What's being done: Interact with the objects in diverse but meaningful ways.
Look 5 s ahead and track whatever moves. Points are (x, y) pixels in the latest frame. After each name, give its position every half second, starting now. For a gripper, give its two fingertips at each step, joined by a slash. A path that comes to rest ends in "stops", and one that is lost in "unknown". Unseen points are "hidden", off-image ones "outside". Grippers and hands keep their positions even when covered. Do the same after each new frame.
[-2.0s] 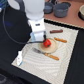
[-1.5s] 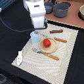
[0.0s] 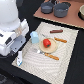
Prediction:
white and blue toy fish: (20, 59) (20, 59) (20, 59) (20, 59) (20, 59) (20, 59) (20, 59) (20, 59) (20, 59) (24, 59) (29, 61)
gripper: (16, 47)/(19, 44) (18, 48)/(21, 45) (17, 49)/(22, 47) (16, 50)/(20, 49) (15, 52)/(19, 51) (14, 54)/(19, 53) (15, 54)/(19, 53) (16, 55)/(20, 54) (16, 54)/(21, 53) (21, 52)/(25, 52) (27, 55)/(32, 55)

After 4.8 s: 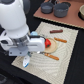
white and blue toy fish: (27, 60) (32, 63) (36, 61) (38, 63) (38, 65) stops
gripper: (25, 54)/(29, 54) (31, 56)/(35, 57) (33, 56)/(38, 55) (34, 58)/(39, 56) (34, 59)/(39, 58) (36, 57)/(41, 56) (38, 50)/(43, 49) (42, 45)/(47, 44) (45, 42)/(49, 40) (46, 40)/(50, 39) (46, 40)/(50, 39)

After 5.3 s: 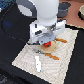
red toy tomato: (47, 43) (47, 43) (47, 43) (53, 40) (55, 33) (54, 27) (54, 23) (53, 18) (50, 19) (46, 22) (46, 25)
gripper: (45, 41)/(49, 39) (44, 42)/(48, 40) (44, 42)/(48, 41) (49, 39)/(53, 37) (51, 31)/(56, 29) (51, 25)/(55, 24) (51, 20)/(55, 18) (51, 16)/(54, 15) (47, 17)/(50, 16) (43, 21)/(46, 19) (42, 23)/(45, 22)

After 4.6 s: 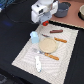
red toy tomato: (45, 23) (46, 25) (46, 27) stops
gripper: (42, 22)/(45, 20) (43, 23)/(46, 22) (44, 22)/(47, 21) (47, 19)/(50, 17) (49, 18)/(52, 16) (49, 19)/(52, 17) (48, 21)/(50, 19) (49, 21)/(50, 19) (53, 24)/(53, 22) (56, 29)/(56, 26) (54, 31)/(54, 29)

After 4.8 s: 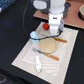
brown toy sausage: (56, 31) (56, 31) (56, 31) (58, 29) (59, 27) (59, 27) (57, 29) (54, 33) (51, 37) (51, 40) (50, 43)
gripper: (55, 31)/(55, 28) (53, 32)/(53, 29) (53, 32)/(53, 29) (54, 32)/(53, 30) (55, 30)/(55, 27) (57, 24)/(57, 21) (55, 26)/(55, 23) (50, 33)/(51, 30) (47, 38)/(48, 34) (47, 40)/(48, 36) (46, 42)/(47, 39)

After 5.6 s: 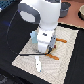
brown toy sausage: (49, 45) (48, 45) (49, 43) stops
gripper: (45, 45)/(46, 41) (50, 42)/(51, 38) (54, 34)/(55, 31) (55, 29)/(56, 26) (54, 24)/(56, 22) (49, 21)/(52, 19) (46, 20)/(48, 18) (45, 20)/(45, 18) (42, 23)/(41, 21) (38, 28)/(37, 25) (36, 32)/(36, 29)

